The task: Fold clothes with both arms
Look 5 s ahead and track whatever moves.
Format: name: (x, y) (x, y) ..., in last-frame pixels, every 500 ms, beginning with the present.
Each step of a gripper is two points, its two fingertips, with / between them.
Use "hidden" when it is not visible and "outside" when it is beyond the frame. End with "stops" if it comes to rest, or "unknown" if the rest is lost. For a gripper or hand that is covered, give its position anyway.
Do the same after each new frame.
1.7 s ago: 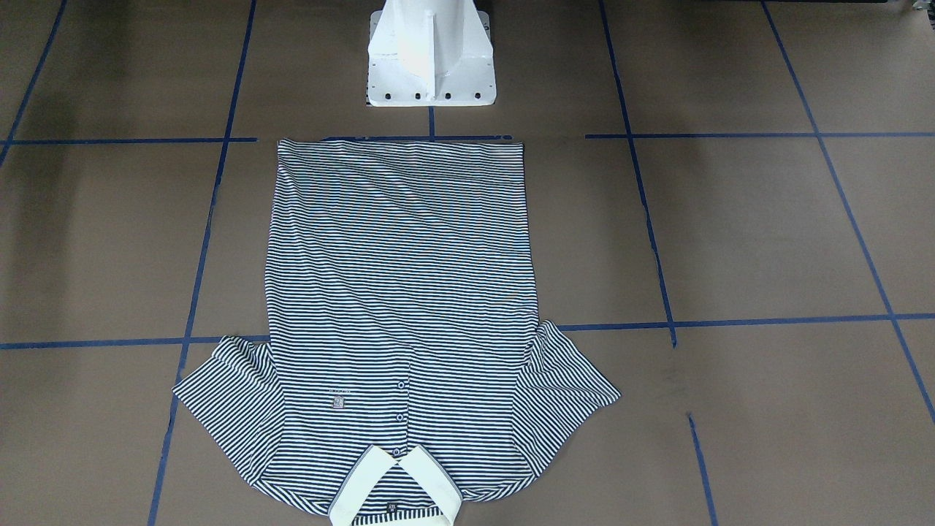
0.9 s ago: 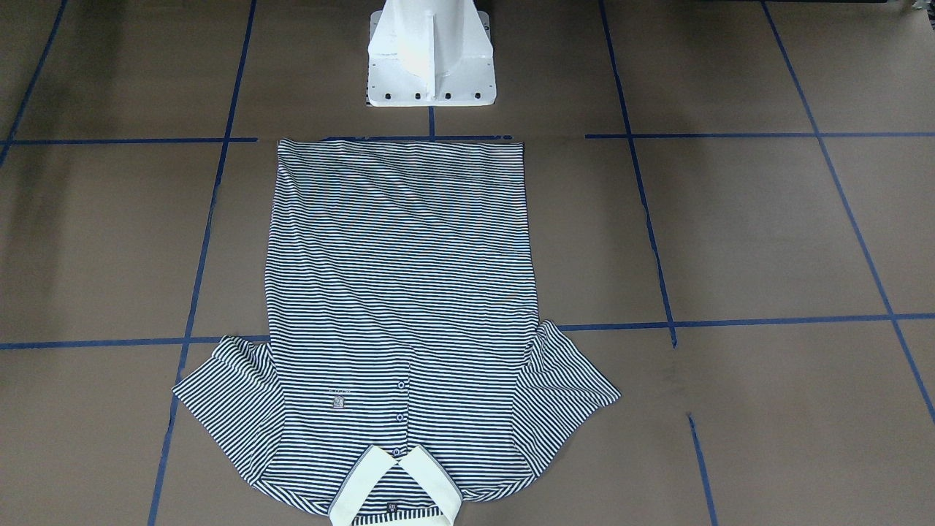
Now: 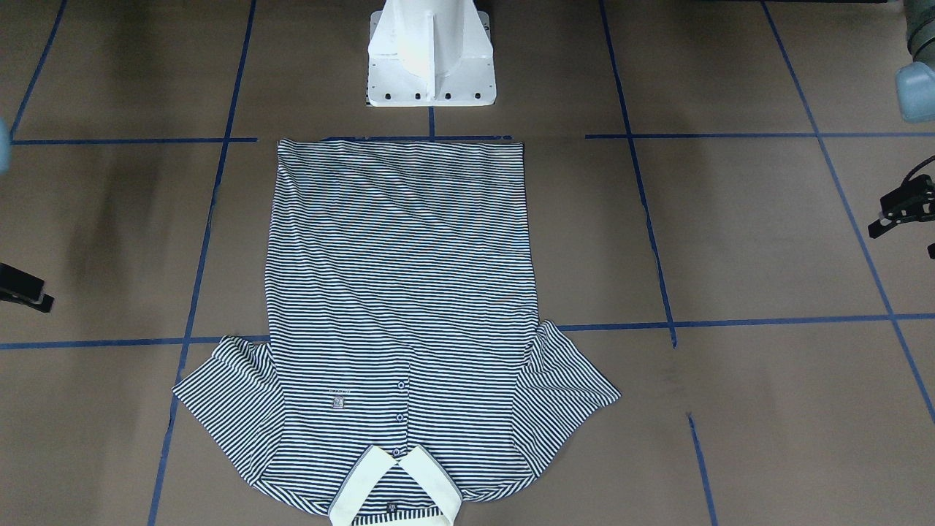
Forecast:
robot's left gripper: (930, 253)/(874, 234) (910, 261)/(855, 235) (908, 260)/(852, 232) (907, 261)/(851, 234) (906, 262)/(851, 235) (906, 262)/(851, 235) (906, 260)/(850, 233) (905, 260)/(850, 233) (905, 262)/(849, 235) (870, 306)/(814, 284) (757, 354)/(702, 344)
robot's right gripper: (45, 306)/outside (175, 386)/(124, 373) (210, 396)/(165, 380) (210, 397)/(167, 381) (205, 400)/(164, 384) (196, 400)/(174, 392) (199, 391)/(199, 390) (311, 375)/(311, 375) (378, 398)/(378, 398) (408, 394)/(375, 384) (386, 357)/(335, 346)

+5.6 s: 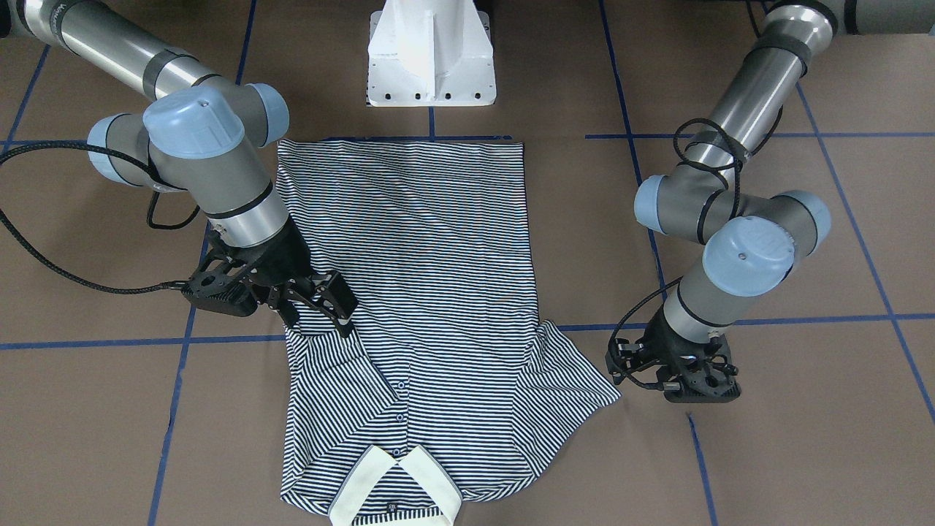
robot's left gripper: (660, 379)/(616, 379) (637, 388)/(600, 388) (629, 395)/(600, 395) (605, 398)/(605, 398) (544, 377)/(543, 377) (476, 379)/(475, 379) (477, 397)/(475, 397) (472, 384)/(441, 386) (493, 369)/(462, 370) (508, 358)/(478, 358) (509, 357)/(480, 358)
robot's right gripper: (348, 334)/(298, 325) (341, 336)/(292, 326) (340, 335)/(291, 326) (340, 335)/(291, 325) (322, 336)/(273, 326) (296, 341)/(247, 330) (293, 345)/(244, 334) (296, 373)/(247, 359) (305, 434)/(254, 414) (310, 474)/(257, 451) (315, 473)/(272, 456)

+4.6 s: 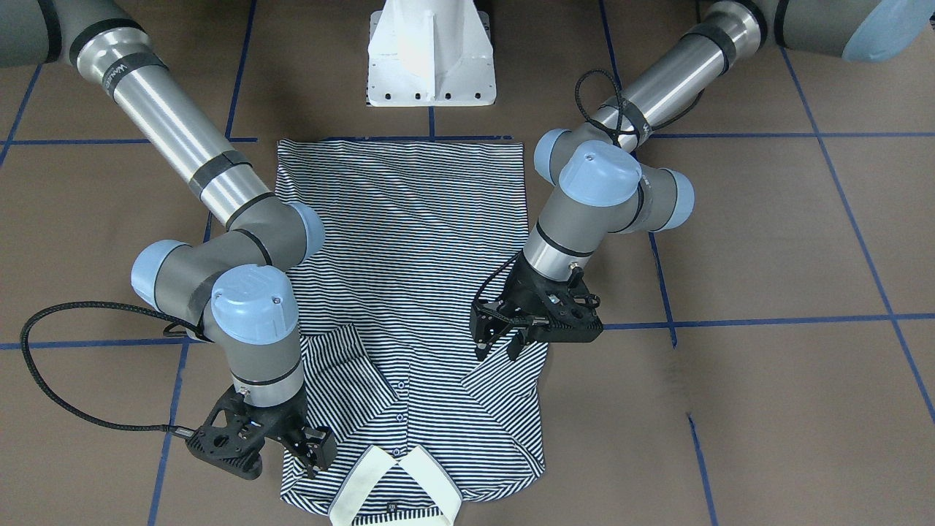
robot's left gripper: (508, 358)/(479, 358) (510, 357)/(480, 358) (514, 357)/(484, 357) (513, 357)/(484, 357) (513, 356)/(483, 356) (513, 355)/(484, 355) (534, 335)/(506, 333) (563, 312)/(535, 307) stops
robot's right gripper: (313, 475)/(261, 453) (312, 473)/(275, 458) (289, 469)/(288, 469) (269, 472)/(268, 471) (256, 474)/(253, 473) (250, 476)/(207, 469) (249, 391)/(198, 381) (283, 262)/(245, 251) (305, 196)/(276, 183) (308, 175)/(279, 158) (302, 166)/(276, 149)

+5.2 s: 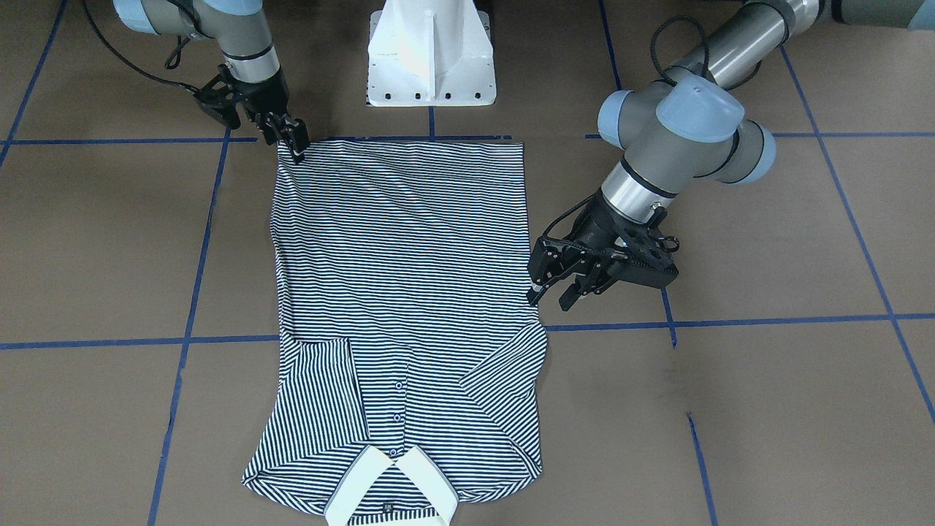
striped polo shirt: (403, 330) (403, 330) (403, 330) (400, 327) (393, 319) (391, 317) (390, 316) (390, 315) (390, 314) (390, 330) (389, 356)
robot's left gripper: (560, 308)/(530, 302) (562, 309)/(532, 304) (564, 310)/(533, 305) (545, 273)/(516, 270) (541, 180)/(515, 180) (520, 146)/(495, 146) (512, 139)/(490, 139) (507, 135)/(491, 136) (495, 129)/(494, 129) (494, 103)/(493, 103) (508, 203)/(507, 203)
robot's right gripper: (300, 163)/(275, 146) (295, 157)/(277, 144) (289, 146)/(288, 146) (275, 132)/(275, 132) (268, 119)/(267, 118) (268, 118)/(267, 118) (267, 118)/(267, 118) (268, 118)/(267, 118) (268, 118)/(267, 118) (262, 124)/(261, 123) (271, 226)/(270, 225)

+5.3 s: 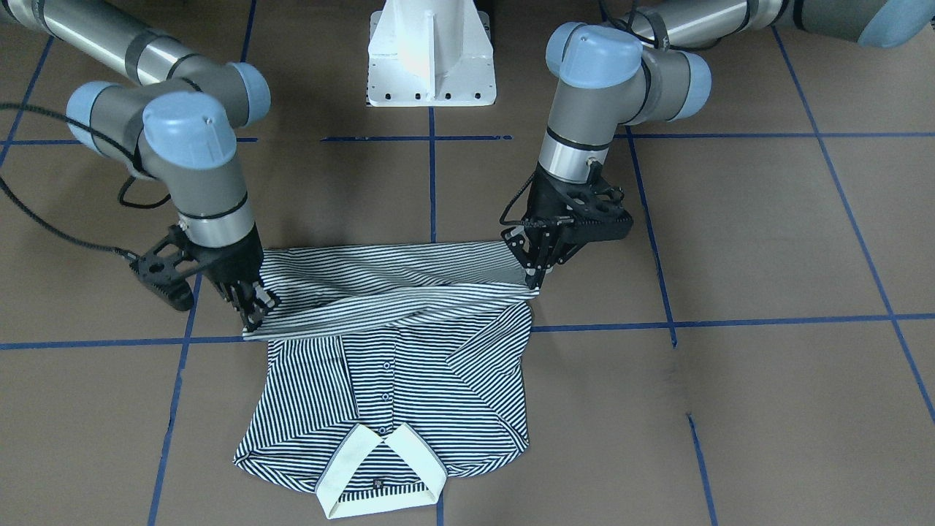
striped polo shirt: (389, 374) (388, 377) (388, 379) (387, 381) (387, 381) (387, 381) (387, 381) (386, 378) (367, 338) (352, 281) (340, 216)
robot's left gripper: (531, 281)/(530, 282) (533, 343)/(532, 343) (528, 372)/(526, 373) (558, 390)/(533, 394) (566, 392)/(539, 396) (567, 391)/(541, 395) (566, 390)/(540, 394) (565, 389)/(540, 393) (566, 388)/(540, 392) (553, 374)/(527, 377) (529, 302)/(505, 301)
robot's right gripper: (258, 322)/(257, 321) (248, 423)/(248, 422) (245, 452)/(241, 449) (252, 464)/(223, 441) (242, 410)/(210, 386) (275, 308)/(250, 288) (288, 295)/(265, 278) (279, 294)/(270, 287) (271, 254)/(270, 253) (300, 140)/(299, 139) (319, 85)/(317, 84)

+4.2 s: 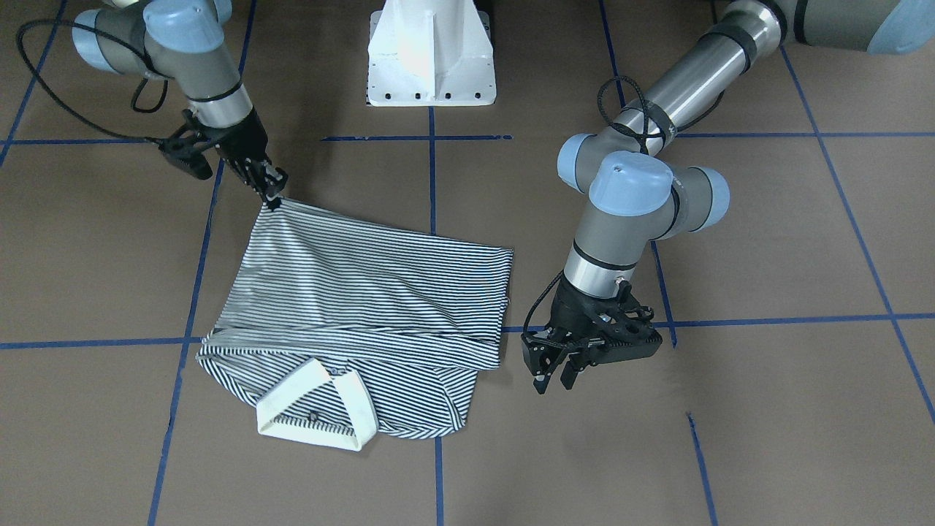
striped polo shirt: (359, 323) (348, 257) (339, 209) (339, 210) (339, 210) (344, 213) (357, 222) (370, 230) (388, 249) (409, 281) (427, 307)
robot's left gripper: (564, 387)/(539, 391) (544, 355)/(519, 356) (515, 268)/(490, 268) (494, 212)/(468, 214) (504, 208)/(478, 213) (501, 204)/(477, 208) (489, 207)/(488, 207) (515, 246)/(514, 246) (531, 353)/(530, 353) (516, 414)/(515, 414) (529, 438)/(516, 439)
robot's right gripper: (277, 208)/(276, 207) (312, 109)/(311, 109) (325, 86)/(309, 78) (311, 108)/(278, 88) (302, 123)/(269, 102) (299, 129)/(267, 107) (298, 131)/(266, 109) (297, 140)/(265, 117) (298, 204)/(265, 181) (304, 276)/(265, 250) (327, 330)/(280, 303)

